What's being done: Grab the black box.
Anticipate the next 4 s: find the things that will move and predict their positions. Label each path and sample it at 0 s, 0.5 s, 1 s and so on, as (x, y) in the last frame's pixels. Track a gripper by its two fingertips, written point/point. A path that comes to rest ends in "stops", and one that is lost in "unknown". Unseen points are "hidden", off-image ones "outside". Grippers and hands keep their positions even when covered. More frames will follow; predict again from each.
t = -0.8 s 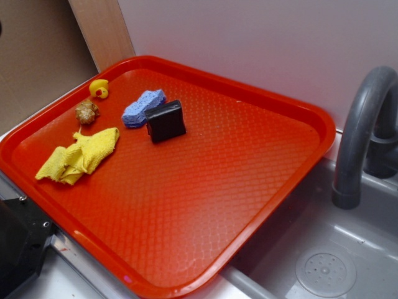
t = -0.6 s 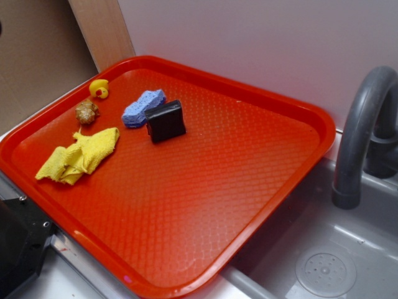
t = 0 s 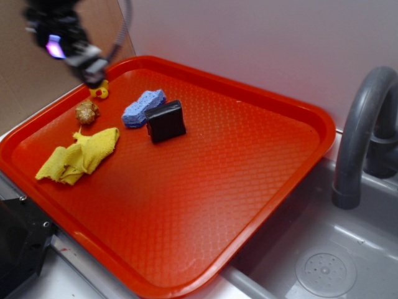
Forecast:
black box: (165, 121) (166, 121) (166, 120) (167, 119) (167, 119) (167, 119) (167, 119) (166, 121) (137, 79)
robot's right gripper: (68, 59)/(94, 81) (179, 88)/(197, 114) (166, 101)/(176, 118) (138, 65)/(144, 72) (146, 73)/(160, 92) (161, 105)/(178, 128) (163, 122)/(177, 144) (164, 128)/(174, 144) (151, 102)/(163, 116)

